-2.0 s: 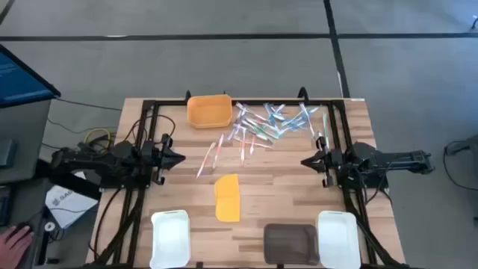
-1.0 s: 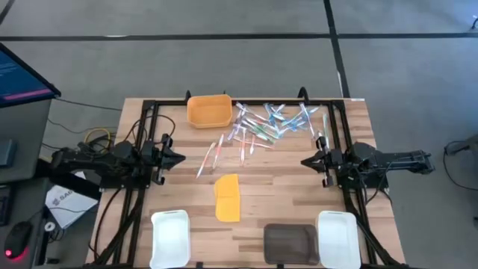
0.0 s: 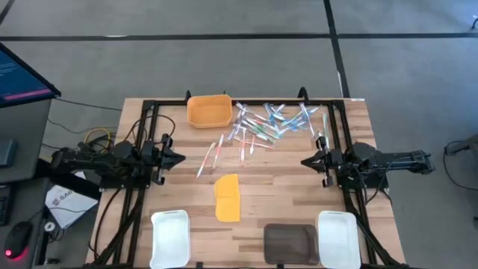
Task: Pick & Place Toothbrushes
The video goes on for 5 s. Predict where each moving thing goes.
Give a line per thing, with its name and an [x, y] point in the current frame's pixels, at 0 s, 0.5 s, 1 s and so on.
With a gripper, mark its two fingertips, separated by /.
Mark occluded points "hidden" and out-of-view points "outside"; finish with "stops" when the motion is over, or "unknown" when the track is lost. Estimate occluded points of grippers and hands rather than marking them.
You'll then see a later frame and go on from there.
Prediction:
robot's left gripper: [186, 158]/[186, 159] [186, 158]/[186, 159] [179, 149]/[179, 149] [154, 122]/[154, 122] [169, 109]/[168, 110] [186, 108]/[186, 109] stops
robot's right gripper: [301, 163]/[301, 162] [301, 163]/[301, 162] [300, 158]/[300, 157] [300, 156]/[300, 155] [300, 156]/[300, 155] [306, 148]/[306, 147] [353, 110]/[352, 110] [373, 101]/[372, 100] [351, 109]/[350, 109] [342, 117]/[342, 117] [342, 117]/[342, 117]

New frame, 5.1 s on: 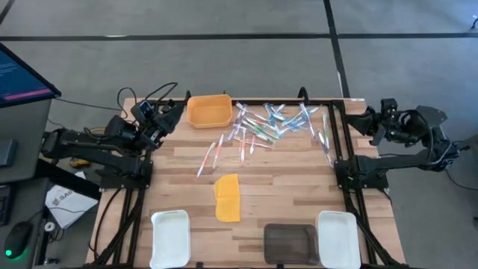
robot's left gripper: [185, 107]/[184, 107] [185, 107]/[184, 107] [184, 105]/[184, 106] [198, 125]/[197, 125] [211, 134]/[210, 135] [210, 141]/[210, 141] [205, 155]/[205, 155] [211, 164]/[211, 164] [195, 168]/[195, 168] [201, 162]/[201, 162] [212, 159]/[212, 159]
robot's right gripper: [342, 117]/[342, 117] [342, 117]/[342, 117] [342, 116]/[342, 116] [337, 110]/[337, 110] [316, 111]/[316, 111] [311, 112]/[311, 111] [311, 112]/[311, 112] [308, 115]/[308, 114] stops

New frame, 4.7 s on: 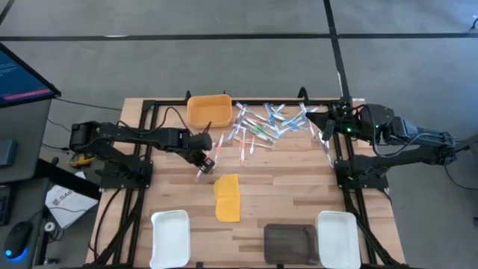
wrapped orange toothbrush: [205, 160] [205, 160] [205, 160] [205, 160] [205, 160] [205, 160] [203, 165] [201, 172] [198, 179] [189, 198] [178, 221]
robot's left gripper: [204, 161]/[204, 161] [211, 157]/[212, 157] [209, 155]/[210, 156] [204, 158]/[209, 162] [202, 160]/[208, 164] [202, 160]/[207, 164] [203, 162]/[205, 164] [202, 160]/[203, 160] [199, 175]/[200, 175] [192, 210]/[192, 210] [183, 234]/[183, 234]
robot's right gripper: [306, 114]/[306, 114] [306, 114]/[306, 114] [306, 114]/[306, 114] [306, 114]/[306, 114] [306, 114]/[306, 114] [306, 114]/[306, 114] [306, 114]/[306, 114] [306, 115]/[306, 114] [306, 119]/[306, 119] [310, 124]/[310, 124] [310, 128]/[310, 127]

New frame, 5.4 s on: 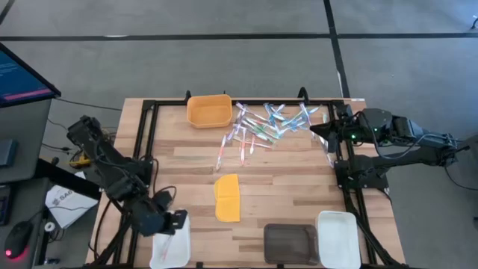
wrapped orange toothbrush: [170, 239] [171, 238] [173, 237] [181, 223] [190, 206] [192, 202] stops
white plastic tray: [170, 239] [172, 237] [173, 234] [180, 220] [189, 203] [190, 199] stops
robot's left gripper: [172, 234]/[172, 234] [170, 244]/[170, 244] [174, 237]/[174, 237] [186, 216]/[186, 216] [193, 201]/[194, 201] [194, 199]/[195, 200] [192, 198]/[196, 200] [194, 194]/[199, 196] [209, 154]/[211, 153] [216, 144]/[218, 144] [230, 129]/[232, 129]

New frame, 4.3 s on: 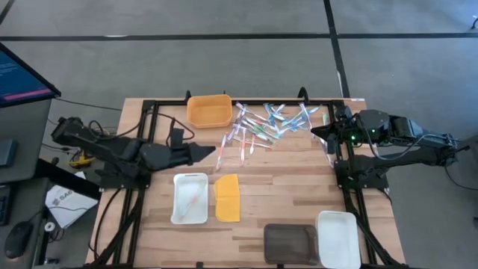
robot's left gripper: [214, 148]/[215, 147] [221, 130]/[223, 130] [234, 134]/[234, 134] [222, 136]/[222, 136] [217, 146]/[217, 146] [231, 145]/[232, 145] [242, 141]/[242, 141] stops
robot's right gripper: [311, 130]/[311, 130] [311, 130]/[311, 130] [311, 130]/[311, 130] [311, 130]/[311, 130] [312, 127]/[312, 126] [309, 123]/[310, 123] [302, 125]/[302, 125] stops

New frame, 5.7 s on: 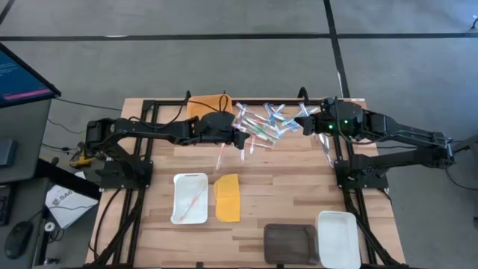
robot's left gripper: [250, 136]/[250, 136] [252, 144]/[252, 144] [253, 150]/[254, 151] [255, 151]/[255, 152] stops
robot's right gripper: [294, 119]/[295, 119] [293, 122]/[293, 122] [307, 129]/[309, 128] [307, 132]/[317, 128] [309, 133]/[318, 129] [309, 133]/[317, 130] [310, 128]/[315, 123] [309, 94]/[312, 89] [311, 93]/[314, 89] [319, 105]/[319, 104] [317, 115]/[317, 115]

